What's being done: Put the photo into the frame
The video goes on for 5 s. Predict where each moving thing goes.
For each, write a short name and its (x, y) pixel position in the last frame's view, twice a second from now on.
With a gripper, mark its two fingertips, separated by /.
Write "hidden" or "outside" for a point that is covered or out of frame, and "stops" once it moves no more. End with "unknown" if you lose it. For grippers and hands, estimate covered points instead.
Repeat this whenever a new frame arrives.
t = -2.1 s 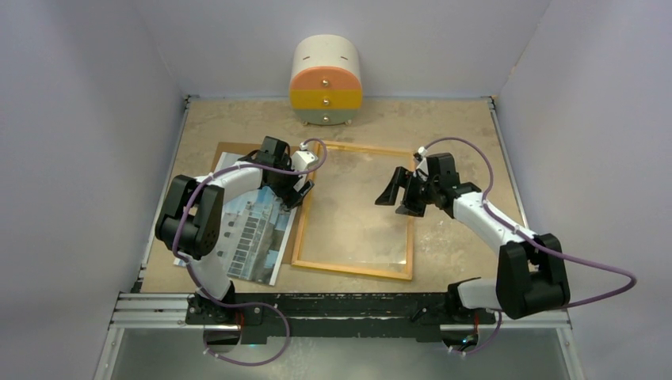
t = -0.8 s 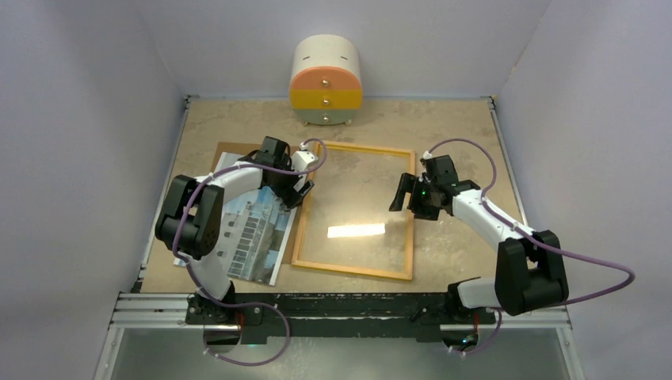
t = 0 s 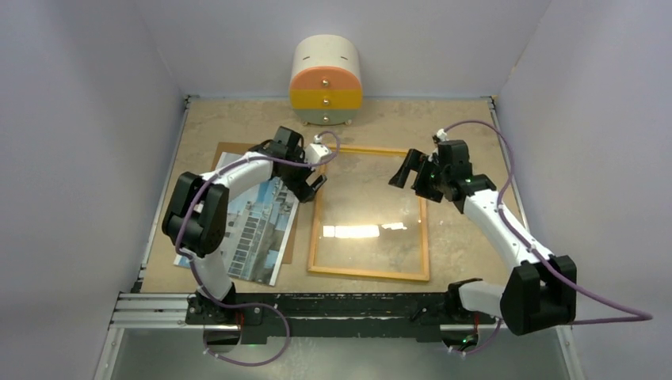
photo of a building: (246, 216) (246, 216) (246, 216) (246, 216) (246, 216) (246, 216) (245, 216) (245, 215) (249, 208) (292, 179) (399, 159)
robot's left gripper: (296, 178)/(313, 198) (211, 157)/(236, 169) (198, 178)/(223, 192) (198, 177)/(223, 191) (199, 177)/(223, 191) (199, 176)/(223, 190) (199, 176)/(223, 190) (199, 176)/(223, 190) (193, 172)/(219, 186) (168, 139)/(199, 151) (188, 155)/(216, 167)
robot's right gripper: (390, 182)/(415, 192) (300, 167)/(323, 172) (288, 178)/(311, 184) (290, 172)/(312, 178) (288, 164)/(308, 173) (288, 163)/(304, 173) (286, 162)/(299, 174) (282, 162)/(292, 171) (286, 174)/(287, 174) (325, 125)/(325, 125) (446, 85)/(446, 85)

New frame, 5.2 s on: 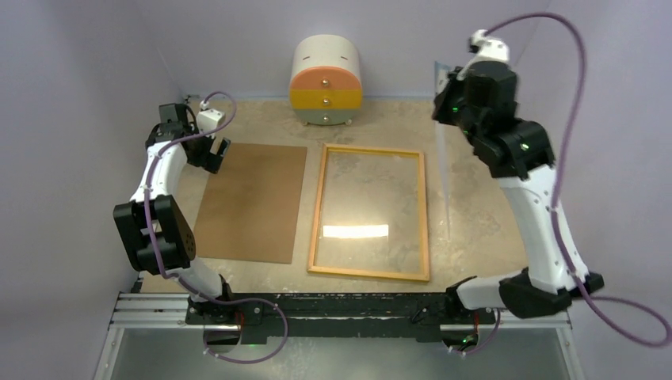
photo of a building: (443, 150) (420, 208) (395, 220) (382, 217) (377, 215) (375, 214) stops
robot's left gripper: (190, 154)/(219, 167) (190, 154)/(219, 167) (191, 159)/(219, 172) (191, 160)/(219, 174) (191, 160)/(219, 174) (191, 159)/(218, 174) (190, 159)/(218, 174) (187, 159)/(215, 173) (160, 175)/(190, 186) (169, 182)/(198, 191) (178, 180)/(206, 190)
robot's right gripper: (435, 99)/(435, 99) (373, 170)/(373, 170) (359, 169)/(359, 169) (363, 158)/(363, 158) (365, 154)/(365, 154) (365, 161)/(365, 161) (348, 155)/(366, 168) (338, 150)/(361, 166) (280, 166)/(306, 175) (281, 189)/(307, 196) (274, 190)/(298, 200)

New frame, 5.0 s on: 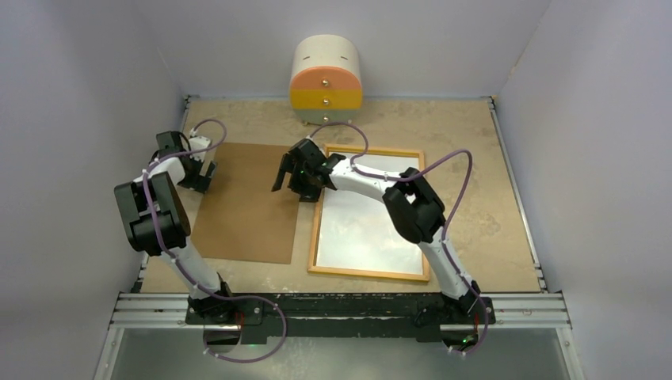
brown backing board: (252, 202) (246, 197) (246, 193) (259, 196) (259, 191) (260, 166) (266, 155) (255, 160) (244, 164) (251, 161) (265, 160)
robot's left gripper: (177, 180)/(206, 190) (180, 179)/(208, 190) (197, 178)/(222, 191) (206, 182)/(231, 194) (215, 133)/(238, 158) (225, 131)/(244, 174) (240, 164)/(250, 206) (243, 169)/(249, 194) (240, 173)/(240, 175) (239, 171)/(240, 173) (244, 167)/(245, 169)
robot's right gripper: (274, 191)/(299, 200) (275, 186)/(294, 200) (257, 164)/(268, 178) (281, 176)/(288, 181) (293, 180)/(293, 180) (301, 154)/(301, 154) (306, 144)/(306, 144) (294, 153)/(294, 153) (289, 152)/(290, 158) (320, 150)/(333, 162) (324, 165)/(336, 134)

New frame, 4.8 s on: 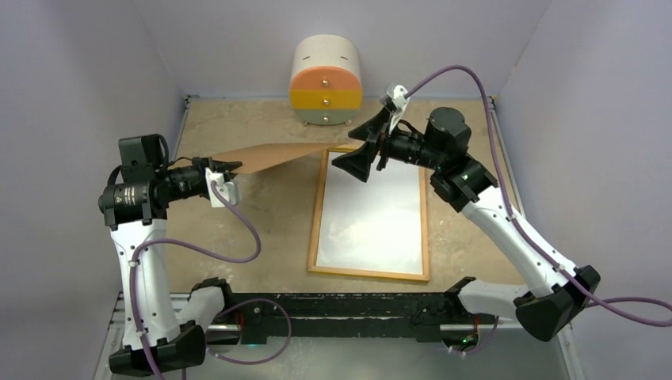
brown backing board: (268, 156) (262, 165) (259, 165) (266, 151) (306, 146) (346, 171) (371, 192) (375, 194) (375, 200) stops
robot's left gripper: (243, 164)/(243, 166) (245, 169)/(246, 171) (246, 170)/(246, 172) (221, 114)/(244, 149) (175, 65)/(216, 90) (190, 92)/(225, 113) (227, 148)/(250, 167) (233, 162)/(254, 181) stops
robot's right gripper: (334, 158)/(348, 133) (303, 186)/(307, 153) (292, 170)/(294, 156) (294, 156)/(294, 156) (321, 127)/(321, 127) (367, 159)/(367, 159) (406, 173)/(406, 173) (406, 173)/(406, 173) (405, 180)/(405, 180) stops

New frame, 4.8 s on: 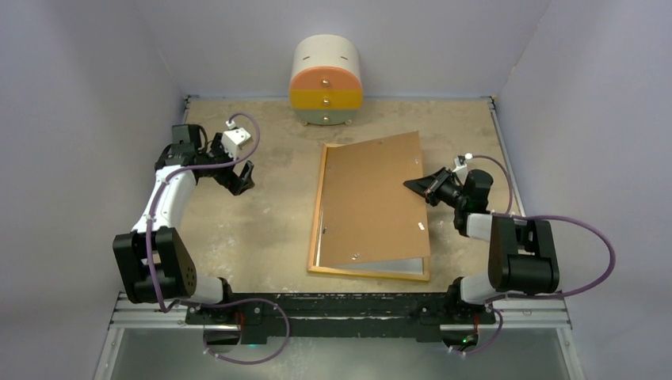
brown backing board: (374, 200) (372, 203) (372, 204) (371, 204) (370, 204) (367, 204) (364, 205) stops
robot's left gripper: (234, 164)/(254, 184) (235, 165)/(254, 185) (235, 166)/(254, 186) (235, 166)/(254, 186) (235, 166)/(254, 186) (236, 167)/(255, 187) (236, 168)/(255, 187) (235, 168)/(254, 188) (233, 169)/(253, 188) (258, 176)/(275, 191) (296, 201)/(306, 206)
robot's right gripper: (405, 182)/(405, 182) (404, 185)/(404, 185) (405, 188)/(405, 188) (405, 189)/(405, 189) (396, 188)/(396, 189) (381, 179)/(400, 190) (383, 185)/(406, 196) (382, 189)/(408, 197) (387, 189)/(416, 193) (364, 181)/(384, 188) (329, 221)/(342, 223)

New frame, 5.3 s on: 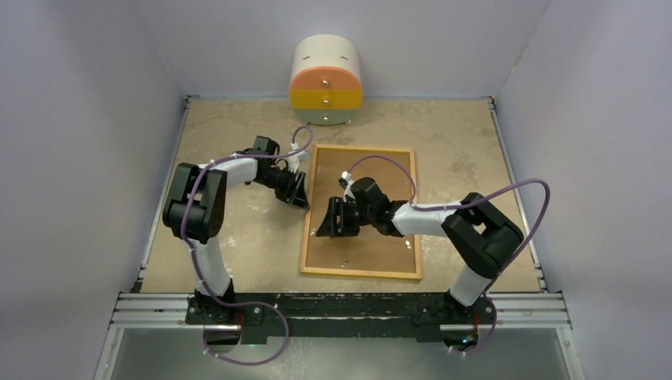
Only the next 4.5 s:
robot's left gripper: (305, 204)/(310, 207) (307, 207)/(309, 208) (307, 207)/(309, 208) (307, 207)/(309, 208) (307, 207)/(308, 208) (307, 200)/(308, 201) (307, 202)/(308, 203) (307, 204)/(308, 204) (308, 187)/(309, 187) (310, 188)/(311, 188)
robot's right gripper: (318, 233)/(329, 234) (309, 233)/(317, 233) (306, 232)/(312, 232) (305, 229)/(310, 229) (305, 227)/(312, 228) (308, 228)/(315, 229) (307, 232)/(314, 232) (306, 230)/(311, 231) (318, 189)/(329, 193) (318, 170)/(328, 173)

